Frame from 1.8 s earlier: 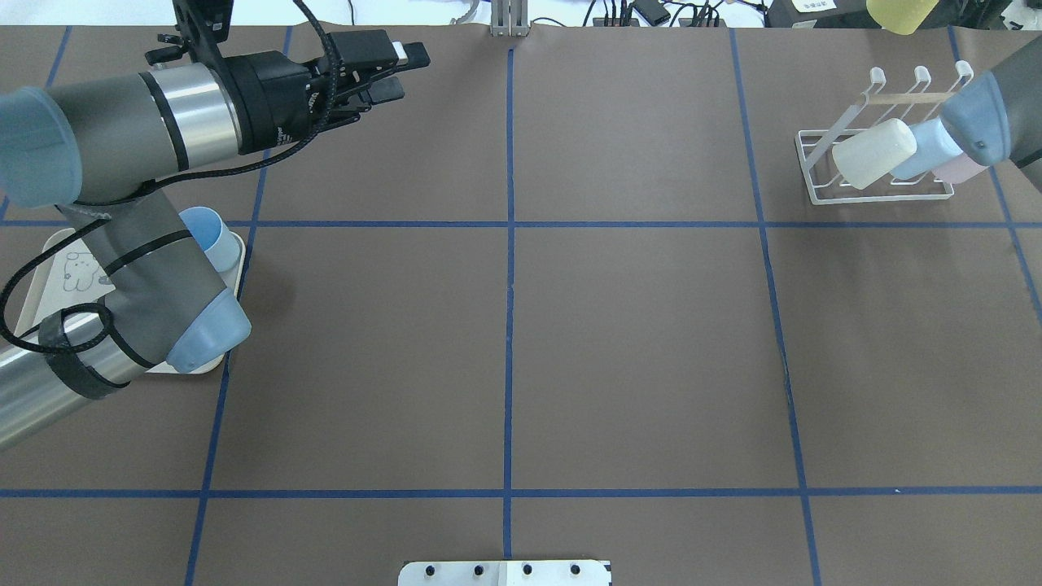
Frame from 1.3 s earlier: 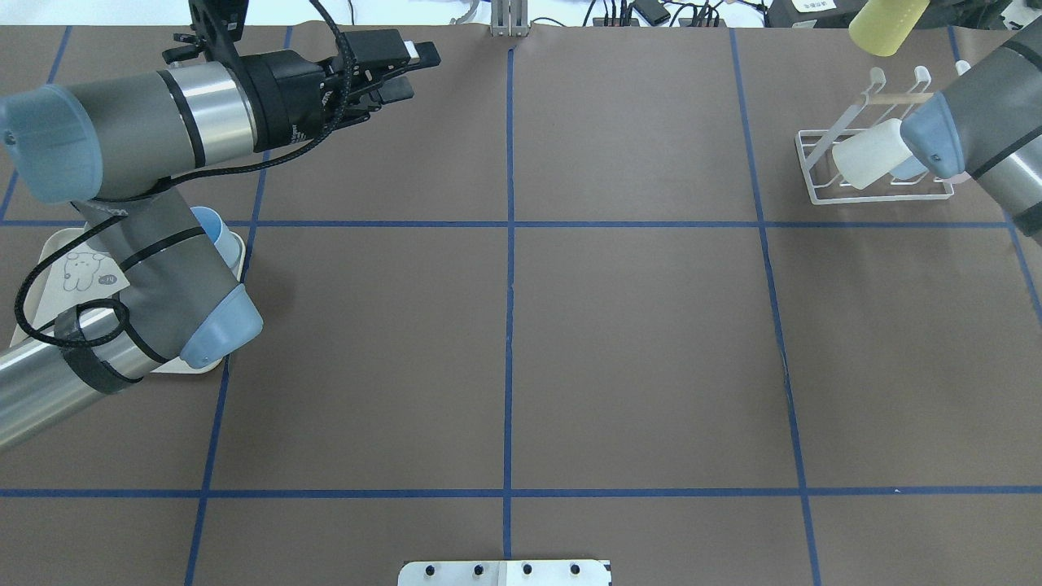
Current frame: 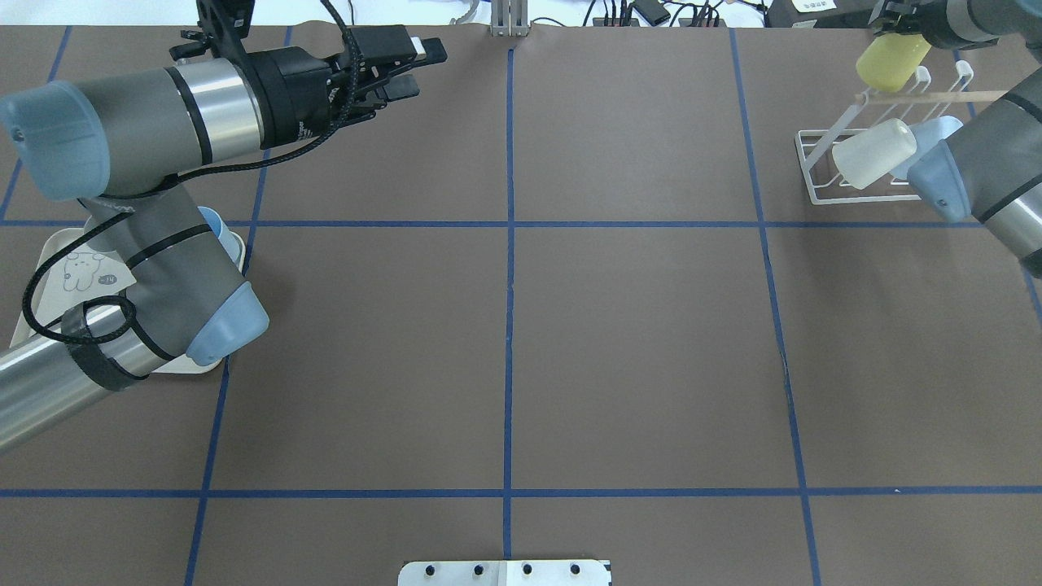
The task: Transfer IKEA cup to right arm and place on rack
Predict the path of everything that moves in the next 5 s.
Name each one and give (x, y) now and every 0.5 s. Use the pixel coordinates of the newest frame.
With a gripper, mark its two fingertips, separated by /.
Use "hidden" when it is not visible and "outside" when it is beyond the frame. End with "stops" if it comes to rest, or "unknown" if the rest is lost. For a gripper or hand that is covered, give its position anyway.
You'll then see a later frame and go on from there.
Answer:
yellow cup: (892, 60) (885, 75) (877, 82) (869, 89) (861, 94) stops
grey cup: hidden hidden hidden hidden (124, 236) (124, 236) (124, 236) (124, 236) (124, 236) (123, 233) (113, 190)
robot's left gripper: (417, 83)/(441, 51) (417, 83)/(442, 51) (416, 83)/(441, 52) (377, 86)/(408, 69) (189, 95)/(224, 102) (9, 131)/(51, 152) (11, 167)/(53, 184) (56, 213)/(98, 228) (71, 226)/(113, 241) (92, 239)/(119, 249) (86, 225)/(87, 226)
robot's right gripper: (881, 29)/(925, 40) (874, 45)/(918, 54) (862, 53)/(918, 64) (852, 41)/(915, 53) (851, 54)/(914, 68) (848, 71)/(910, 85) (860, 98)/(922, 112) (873, 129)/(935, 143) stops

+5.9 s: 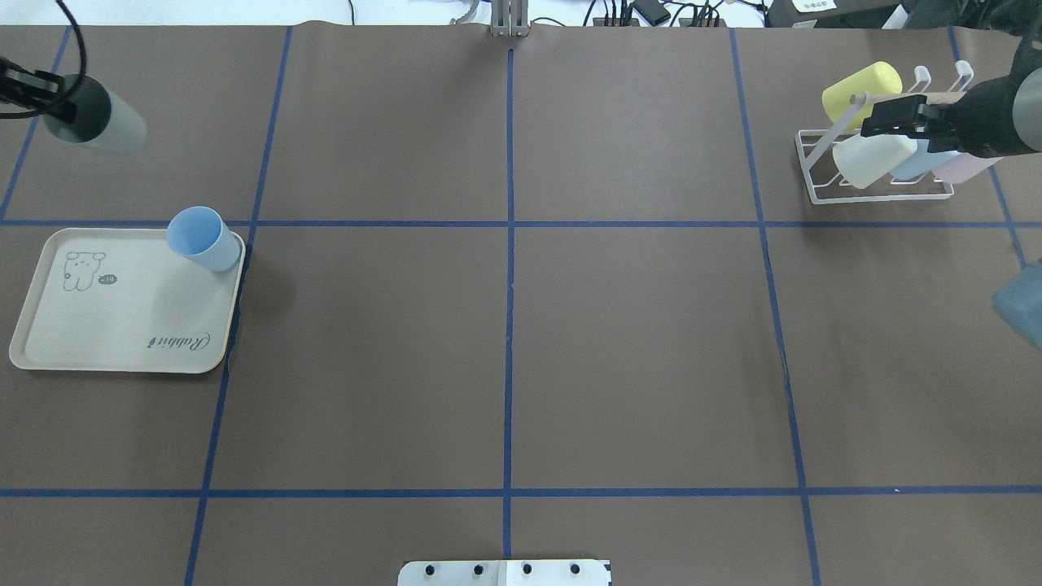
grey cup: (96, 116) (257, 117) (418, 118) (476, 98) (502, 71) (523, 49) (533, 62) (547, 85) (561, 93) stops
robot's left gripper: (95, 120)/(97, 120) (317, 163)/(319, 162) (439, 147)/(440, 145) (478, 132)/(478, 130) (501, 109)/(501, 107) (513, 87)/(513, 84) (521, 99)/(521, 96) (535, 123)/(535, 121) (549, 131)/(549, 129) stops
robot's right gripper: (863, 130)/(924, 145) (809, 145)/(867, 170) (702, 132)/(751, 182) (606, 84)/(647, 164) (575, 66)/(604, 158) (583, 42)/(597, 152) (584, 29)/(594, 145) (584, 25)/(593, 142) (585, 25)/(593, 142) (586, 24)/(593, 139) (581, 32)/(584, 119)

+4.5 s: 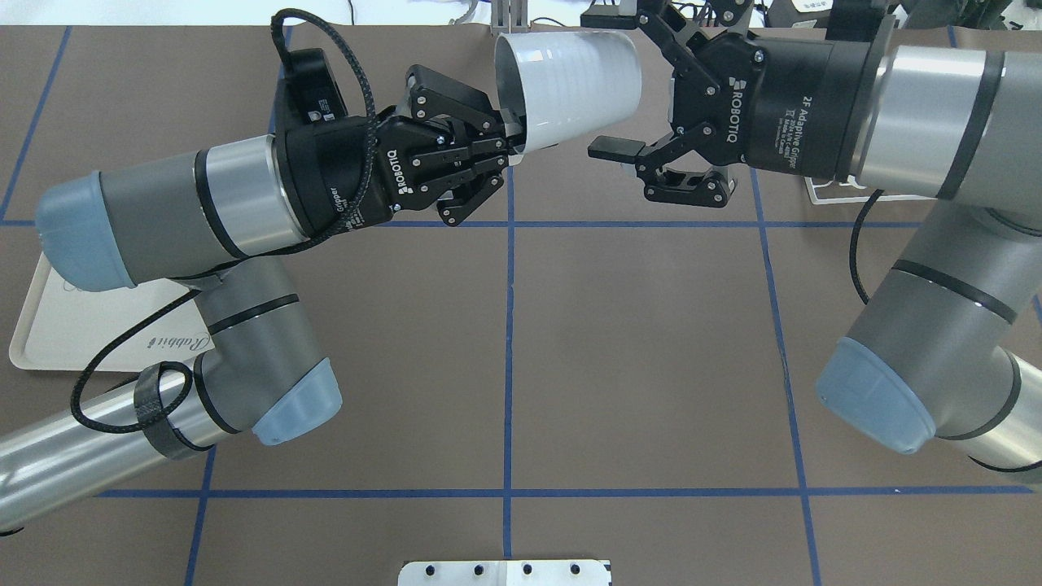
grey cup: (568, 88) (567, 89) (573, 81) (674, 49) (781, 34) (876, 30) (957, 30) (952, 47) (949, 55) (939, 64) (936, 68)
robot's left gripper: (554, 128)/(554, 125) (554, 129)/(554, 124) (548, 152)/(546, 96) (532, 143)/(530, 88) (523, 141)/(523, 89) (515, 146)/(516, 98) stops
robot's right gripper: (587, 24)/(593, 140) (581, 31)/(584, 120) (584, 27)/(586, 114) outside/(679, 67) outside/(850, 19) outside outside/(996, 11) (946, 14)/(991, 24) (937, 26)/(983, 34) (933, 32)/(978, 40) (929, 40)/(975, 47)

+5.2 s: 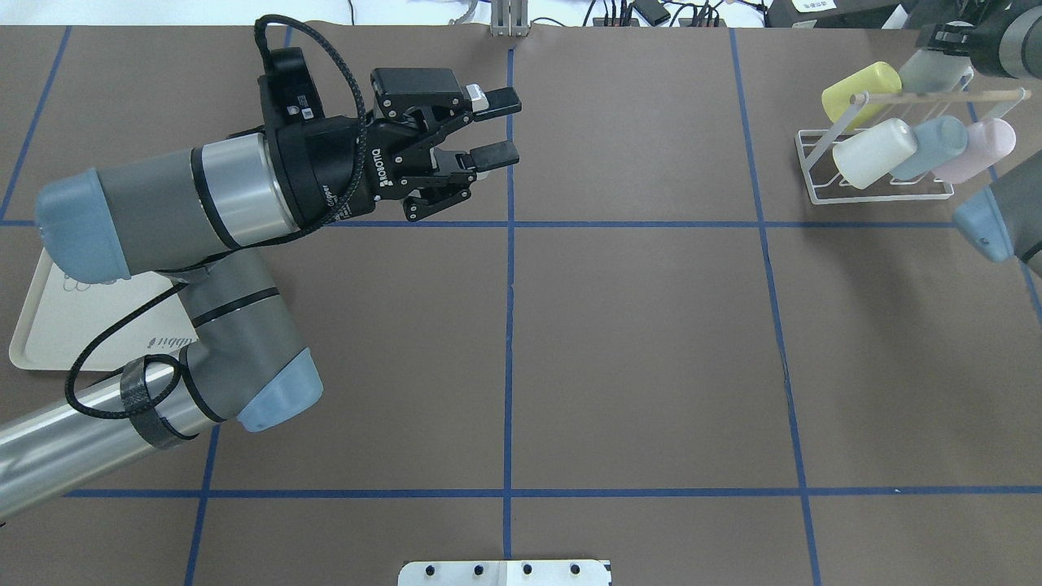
grey cup: (935, 70) (927, 70) (926, 71) (918, 71) (909, 81) stops
robot's left gripper: (515, 148)/(516, 100) (516, 147)/(516, 98) (516, 148)/(517, 99) (516, 148)/(517, 100) (516, 150)/(517, 99) (486, 144)/(489, 96) (353, 120)/(367, 97) (210, 121)/(242, 121) (161, 194)/(197, 200) (152, 226)/(189, 230) (157, 229)/(196, 232)
robot's right gripper: (926, 41)/(971, 48) (918, 41)/(963, 48) (914, 47)/(959, 53) (905, 46)/(950, 51) (897, 42)/(949, 48) (887, 37)/(950, 44) (874, 34)/(936, 42) (866, 52)/(926, 60) (869, 72)/(928, 80) stops

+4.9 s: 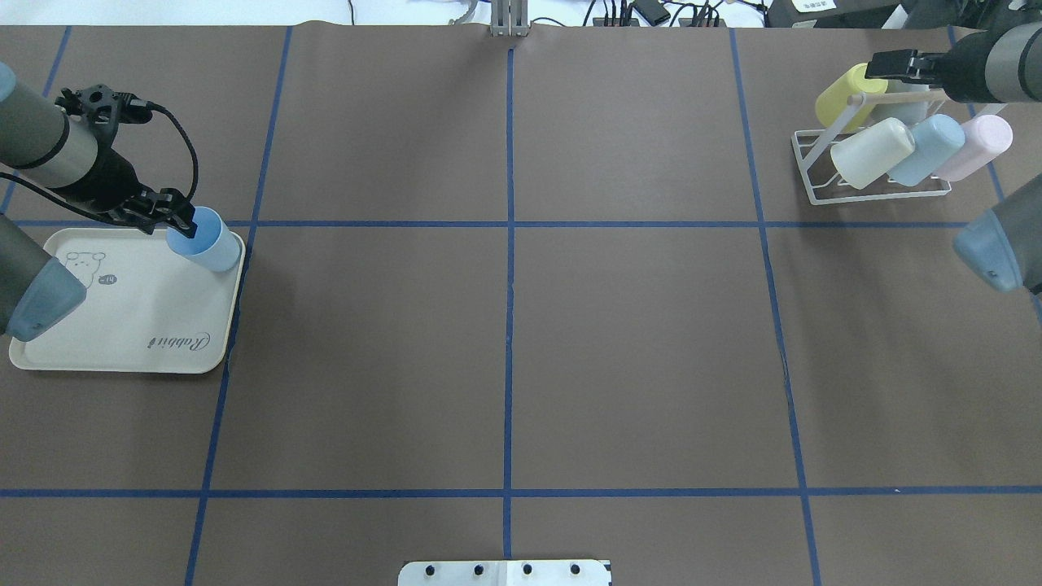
light blue cup: (204, 238) (204, 238) (204, 238) (204, 238) (202, 233) (171, 184) (181, 131) (326, 114) (445, 85) (475, 78) (494, 94)
robot's left gripper: (156, 229)/(194, 233) (159, 234)/(201, 238) (156, 236)/(203, 241) (157, 237)/(205, 241) (183, 240)/(194, 241) (138, 183)/(139, 183) (146, 133)/(148, 133) (303, 126)/(305, 125) (424, 116)/(425, 115) (460, 112)/(461, 110) (485, 131)/(484, 129)
robot's right gripper: (870, 71)/(929, 79) (871, 71)/(930, 80) (872, 71)/(931, 80) (872, 71)/(932, 79) (872, 71)/(932, 80) (875, 73)/(935, 81) (870, 73)/(929, 81) (846, 69)/(899, 89) (753, 92)/(796, 133) (659, 35)/(686, 119) outside/(607, 103)

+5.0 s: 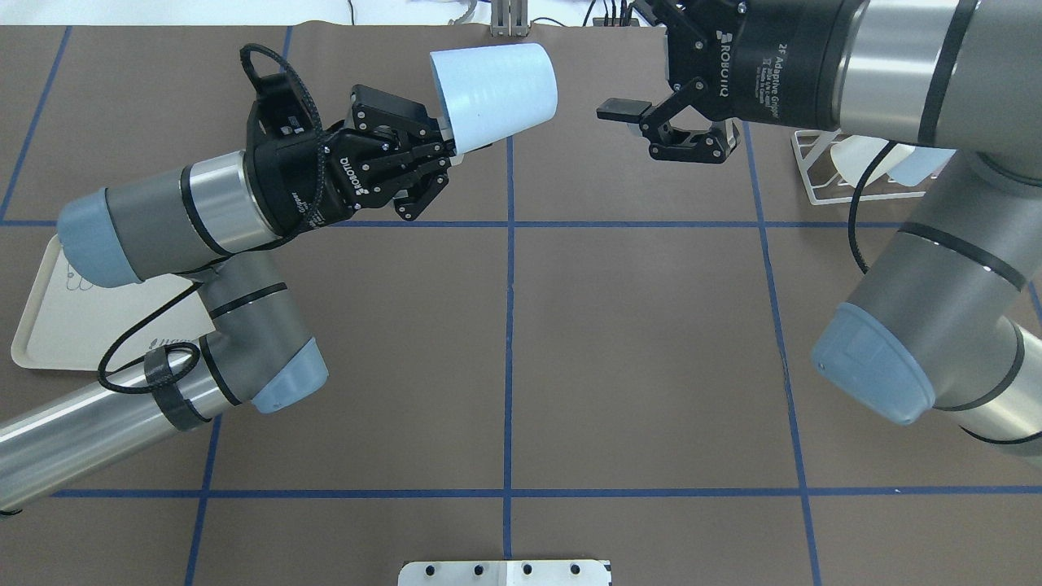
light blue cup: (495, 94) (526, 103) (539, 102) (550, 96) (554, 91) (553, 87) (543, 83) (547, 86) (587, 87) (719, 54) (851, 21)
robot's left gripper: (488, 131)/(488, 129) (527, 145)/(527, 143) (538, 143)/(538, 140) (550, 137)/(549, 134) (552, 133)/(551, 130) (552, 128)/(551, 125) (553, 130)/(550, 119) (552, 141)/(538, 87) (549, 138)/(534, 83) (540, 135)/(526, 80) (513, 122)/(520, 79)
robot's right gripper: outside/(605, 104) outside/(582, 111) outside/(580, 115) (573, 4)/(582, 117) (573, 7)/(582, 114) (573, 7)/(582, 114) (573, 15)/(580, 110) (573, 17)/(580, 106) (613, 31)/(617, 117) outside/(746, 71) outside/(900, 5)

